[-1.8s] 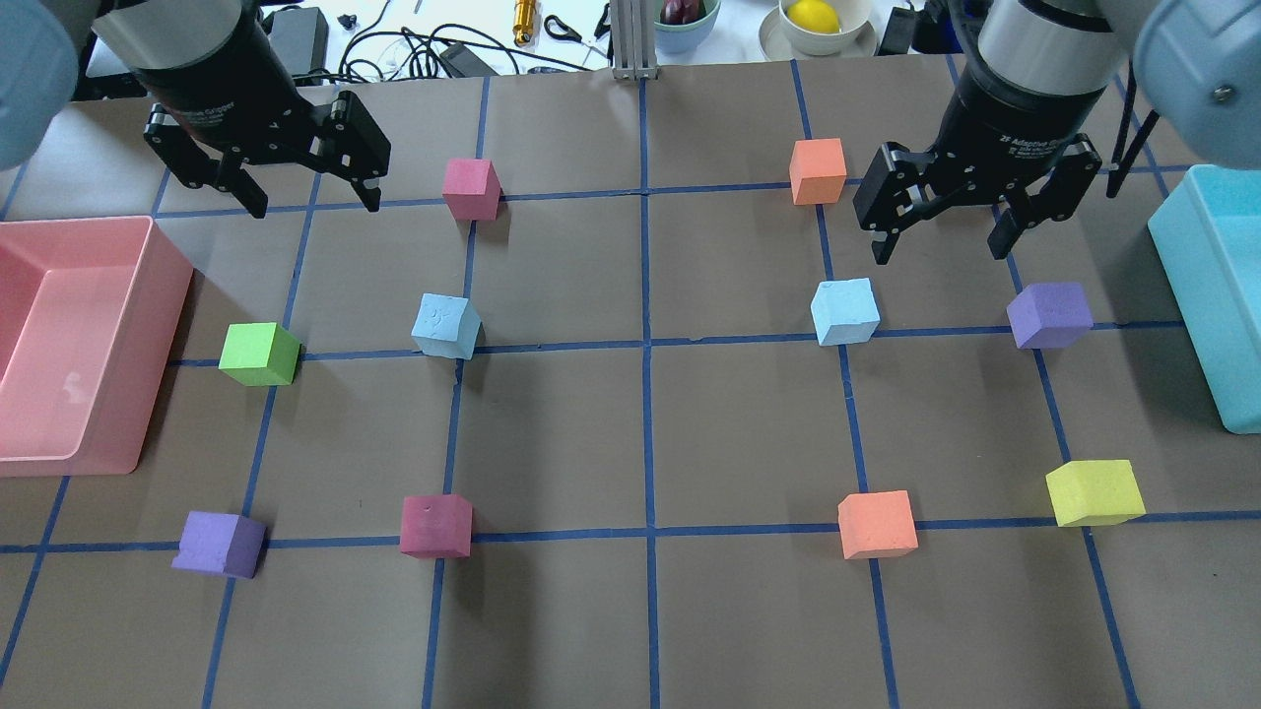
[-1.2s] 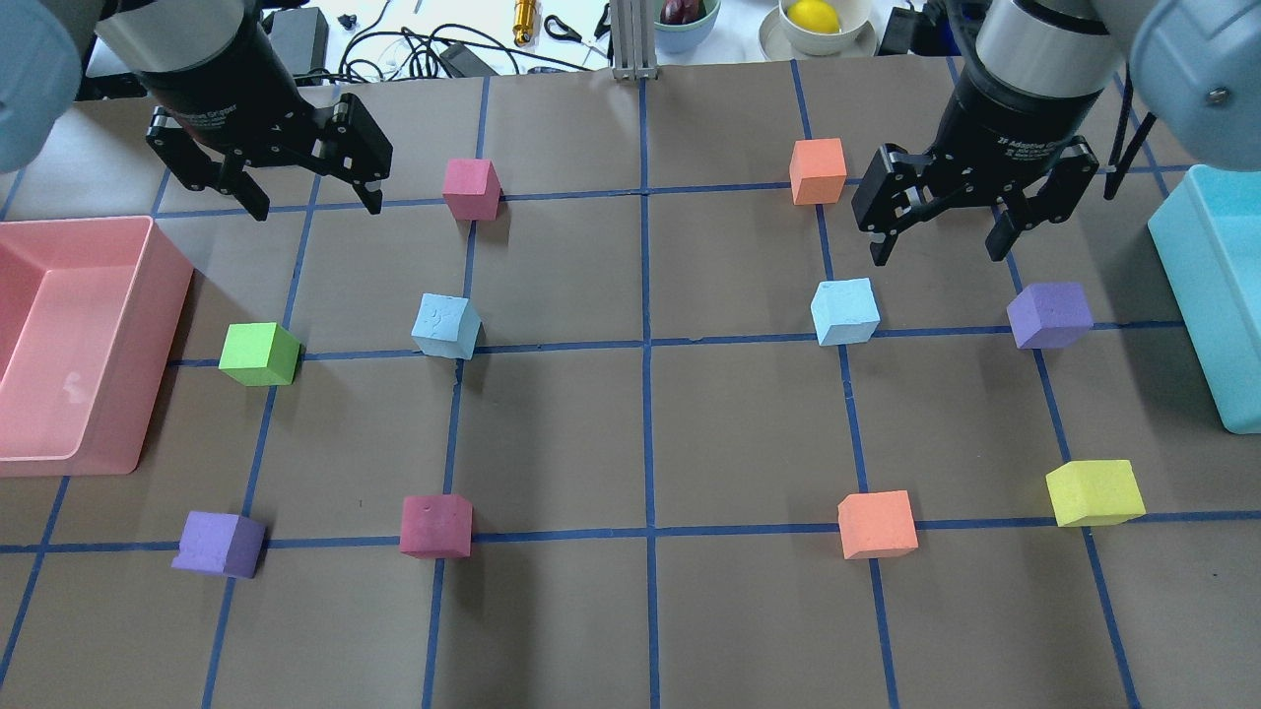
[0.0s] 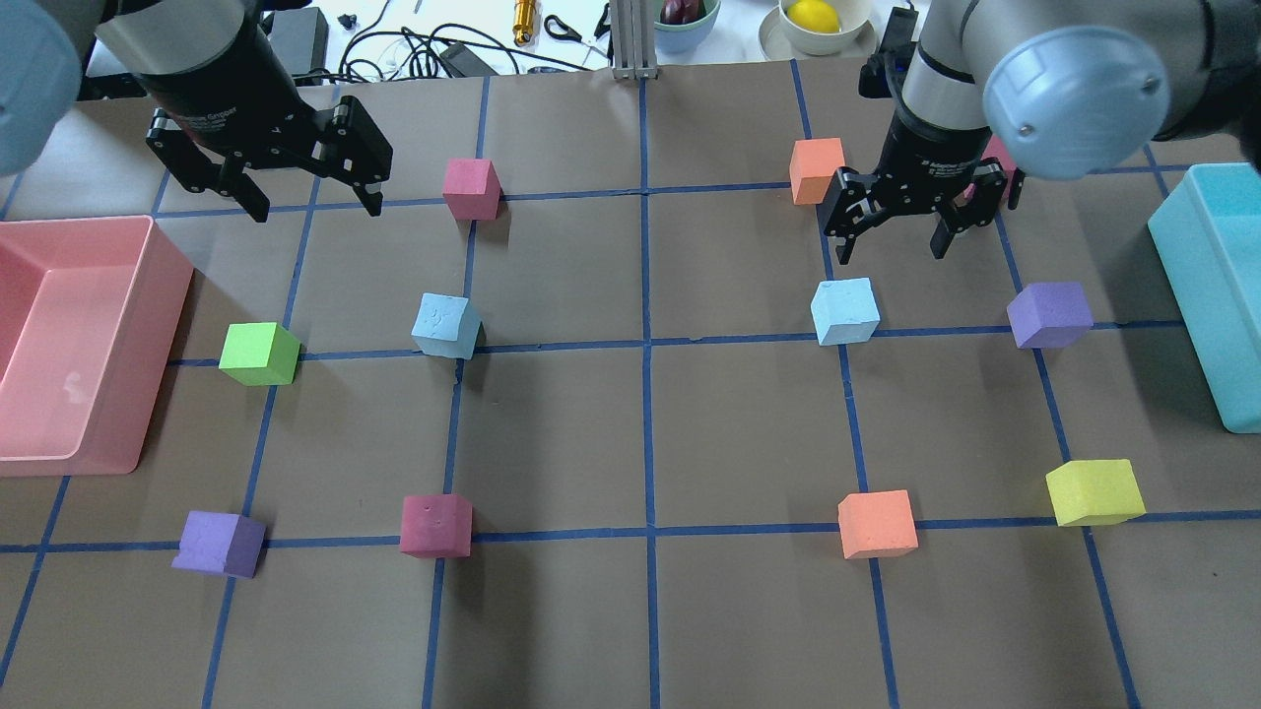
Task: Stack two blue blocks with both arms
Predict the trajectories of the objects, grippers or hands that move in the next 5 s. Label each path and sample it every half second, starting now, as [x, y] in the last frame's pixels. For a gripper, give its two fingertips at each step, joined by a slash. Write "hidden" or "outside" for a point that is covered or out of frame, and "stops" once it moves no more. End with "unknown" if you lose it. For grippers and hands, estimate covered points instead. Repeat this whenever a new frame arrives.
light blue block: [843, 311] [843, 311] [843, 311] [845, 311] [848, 311] [830, 320] [771, 348] [711, 376] [666, 449] [651, 455] [644, 461]
robot's left gripper: [271, 215]/[374, 208] [271, 216]/[374, 209] [294, 223]/[391, 218] [358, 267]/[439, 267] [395, 305]/[465, 310] [409, 312]/[475, 317] [414, 313]/[477, 318] [428, 318]/[468, 322] stops
robot's right gripper: [844, 256]/[929, 251] [830, 262]/[906, 254] [824, 286]/[896, 278] [819, 300]/[889, 292] [819, 311]/[885, 305] [831, 309]/[872, 306] [770, 309]/[816, 310] [670, 380]/[718, 383] [645, 447]/[693, 448] [635, 458]/[680, 459] [625, 462]/[670, 463]

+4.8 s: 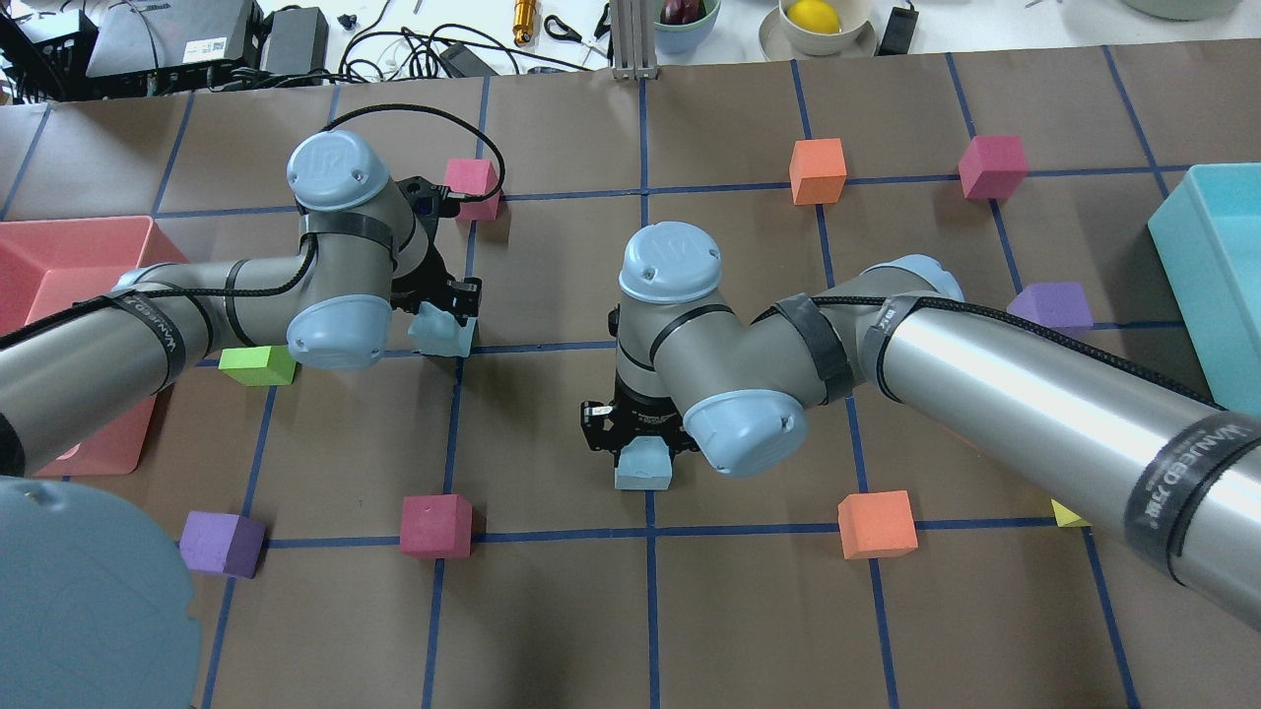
light blue block: [441, 325] [441, 321] [440, 313] [456, 313] [471, 313] [527, 344] [612, 395] [637, 425] [644, 443] stops
robot's left gripper: [429, 316]/[464, 319] [428, 310]/[463, 313] [426, 303]/[461, 306] [427, 300]/[463, 302] [442, 299]/[479, 297] [517, 323]/[557, 321] [596, 381]/[638, 379] [619, 418]/[662, 417] [624, 432]/[667, 431] [613, 445]/[673, 445] [593, 400]/[674, 399]
robot's right gripper: [623, 459]/[668, 460] [627, 464]/[672, 466] [626, 467]/[677, 470] [622, 445]/[698, 451] [691, 360]/[774, 363] [775, 312]/[864, 312] [893, 260]/[994, 255] [925, 247]/[1034, 239] [893, 254]/[1002, 254] [893, 282]/[1002, 281] [892, 278]/[1001, 276]

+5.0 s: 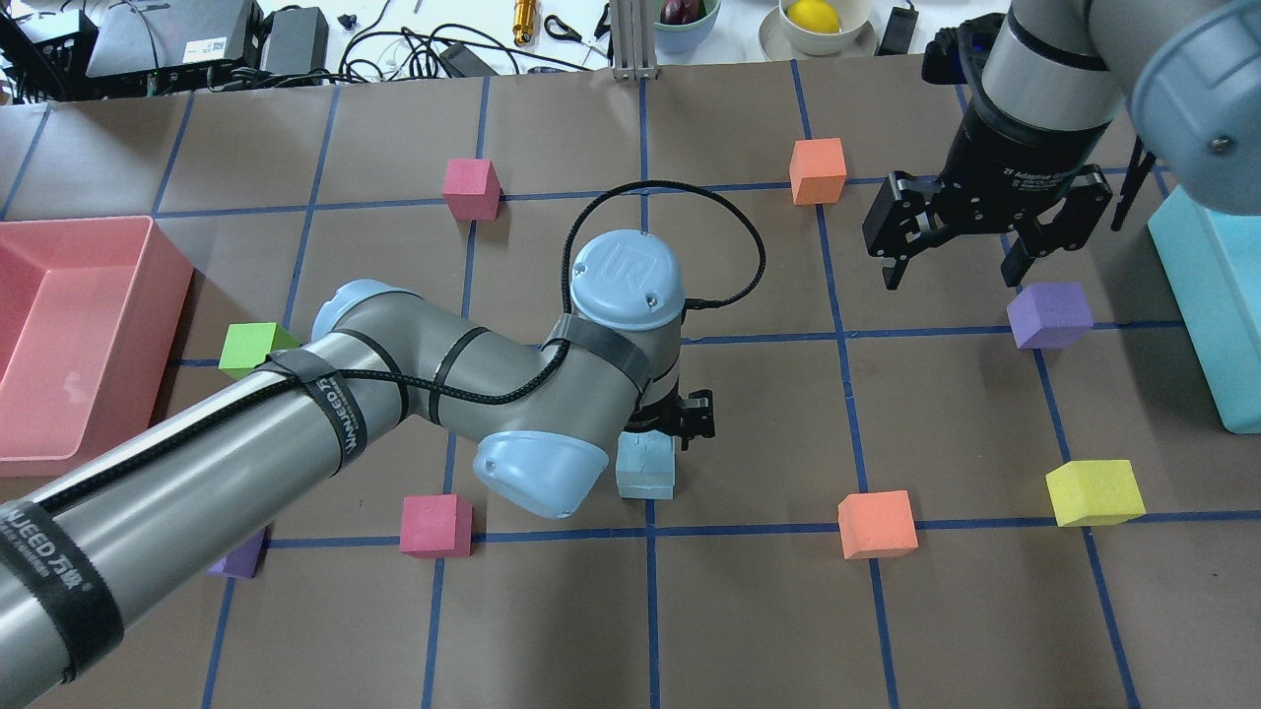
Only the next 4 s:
robot's left gripper: [596, 410]/[677, 409] [460, 282]/[549, 283] [284, 220]/[385, 221] [259, 207]/[359, 199] [248, 208]/[350, 199] [249, 212]/[351, 203] [252, 213]/[353, 205] stops

